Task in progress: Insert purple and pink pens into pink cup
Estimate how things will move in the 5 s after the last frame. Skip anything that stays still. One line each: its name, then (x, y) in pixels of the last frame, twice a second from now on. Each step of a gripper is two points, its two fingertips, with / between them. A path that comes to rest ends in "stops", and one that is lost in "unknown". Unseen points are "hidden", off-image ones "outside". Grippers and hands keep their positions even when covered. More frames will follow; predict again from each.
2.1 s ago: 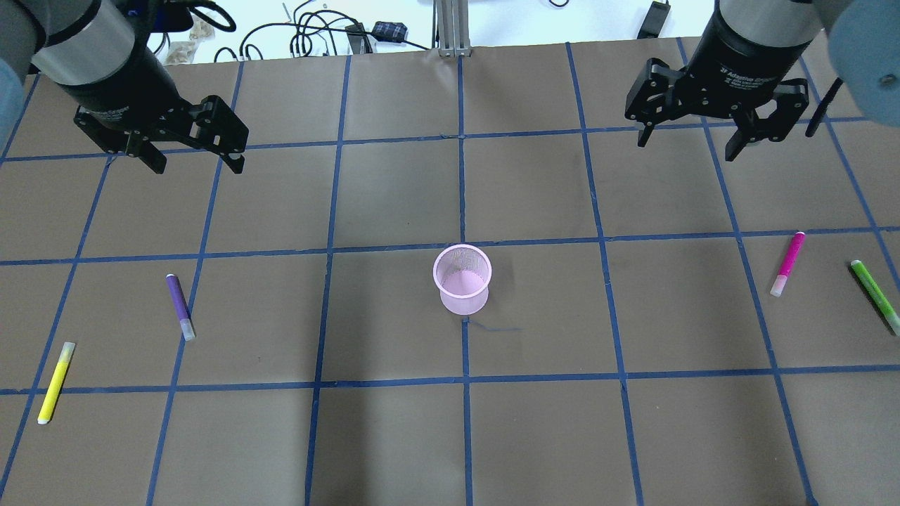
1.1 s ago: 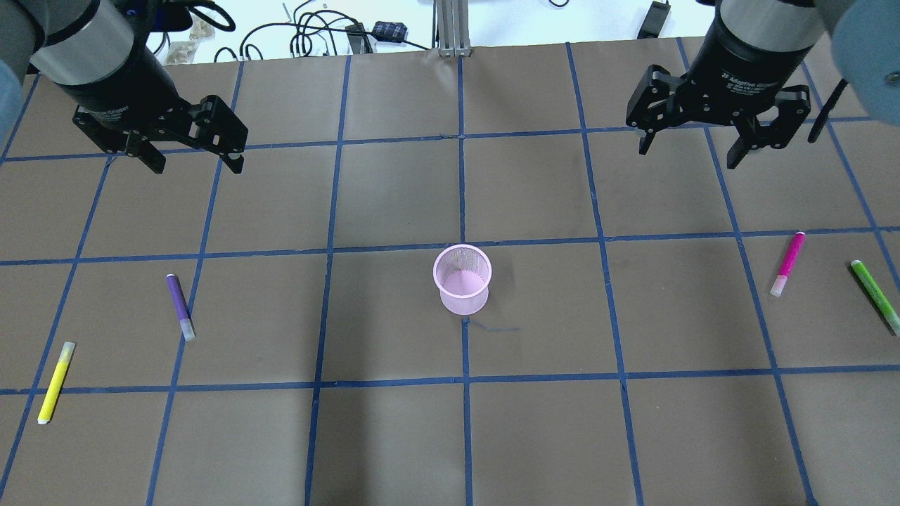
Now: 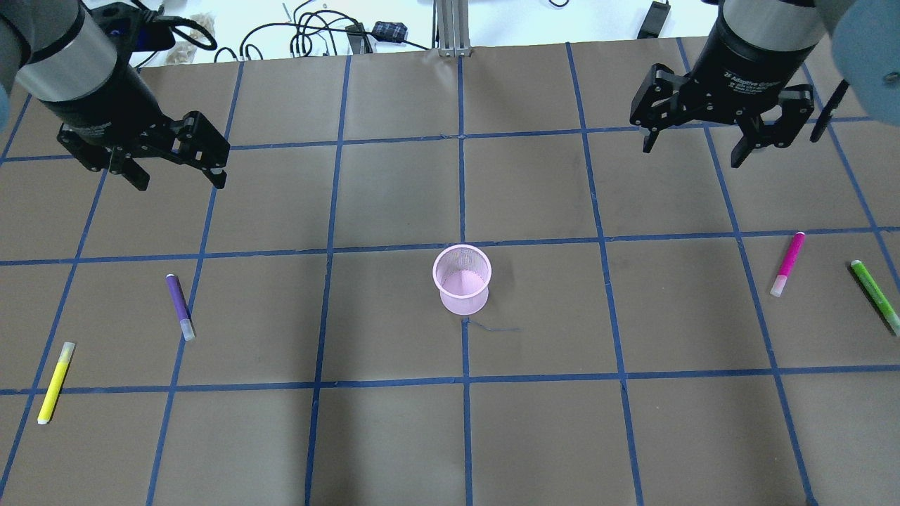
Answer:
purple pen: (180, 306) (180, 306) (180, 306) (180, 306) (180, 306) (180, 307) (181, 307) (181, 307) (180, 299) (179, 296) (181, 288)
pink pen: (787, 263) (787, 263) (787, 263) (787, 263) (787, 263) (787, 263) (787, 263) (787, 263) (785, 263) (771, 246) (729, 184)
robot's left gripper: (149, 184)/(220, 182) (107, 242)/(169, 226) (124, 261)/(177, 243) (142, 285)/(190, 267) (149, 297)/(196, 278) (155, 297)/(199, 279) (161, 298)/(197, 283) (174, 295)/(186, 289) (173, 285)/(182, 281) (172, 280)/(181, 276) (172, 275)/(181, 271)
robot's right gripper: (649, 147)/(729, 161) (647, 147)/(727, 161) (676, 150)/(747, 173) (745, 152)/(803, 183) (794, 171)/(848, 203) (789, 197)/(841, 225) (774, 212)/(821, 240) (773, 221)/(813, 245) (777, 229)/(800, 243) (779, 223)/(787, 228) (772, 155)/(780, 160)

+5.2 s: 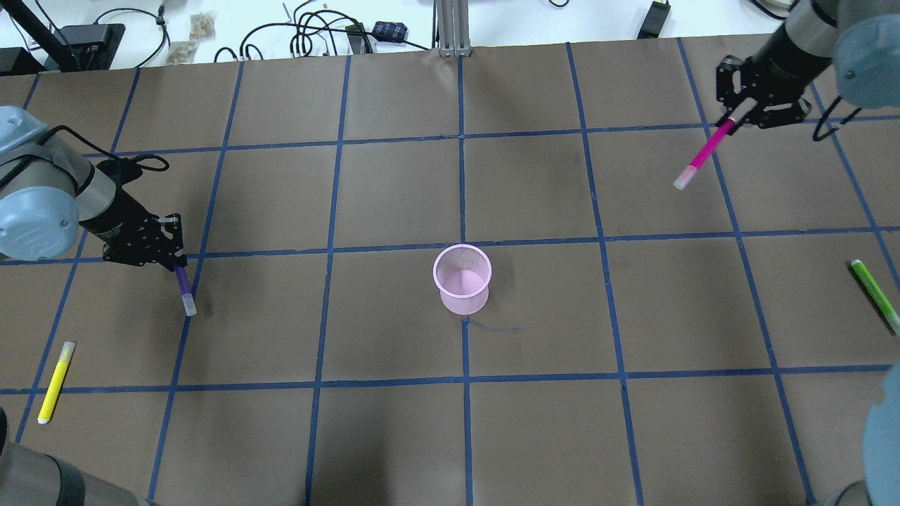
purple pen: (183, 284) (203, 262) (220, 248) (230, 241) (234, 236) (238, 233) (243, 229) (264, 221) (341, 196) (412, 203) (436, 226)
pink pen: (707, 152) (573, 148) hidden hidden hidden hidden hidden (463, 271) stops
robot's left gripper: (176, 267)/(185, 263) (197, 244)/(206, 240) (213, 226)/(222, 222) (227, 218)/(235, 215) (227, 213)/(236, 210) (231, 210)/(241, 206) (233, 206)/(243, 203) (253, 196)/(263, 193) (336, 161)/(347, 160) (408, 173)/(420, 173) (430, 193)/(443, 193)
robot's right gripper: (716, 122)/(725, 128) (581, 114)/(591, 120) (508, 144)/(518, 149) (487, 174)/(496, 179) (481, 197)/(489, 203) (481, 217)/(490, 223) (459, 213)/(492, 231) (480, 155)/(540, 175) (568, 143)/(637, 154) (624, 164)/(696, 168) (642, 163)/(716, 166)

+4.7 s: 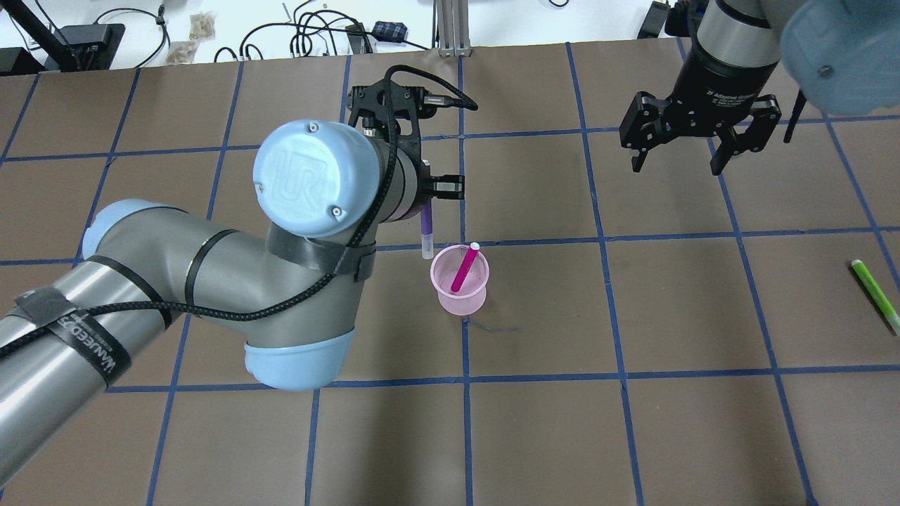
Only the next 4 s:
purple pen: (426, 218) (439, 229) hidden hidden hidden hidden hidden (451, 271) (451, 271)
robot's left gripper: (420, 185)/(432, 186) (432, 196)/(444, 196) (438, 197)/(449, 197) (450, 204)/(462, 204) (458, 217)/(469, 218) (455, 219)/(467, 220) (426, 205)/(477, 208) (358, 148)/(421, 148) (245, 133)/(311, 122)
robot's right gripper: (637, 166)/(709, 170) (632, 164)/(707, 166) (613, 172)/(687, 171) (614, 171)/(689, 170) (615, 174)/(690, 173) stops

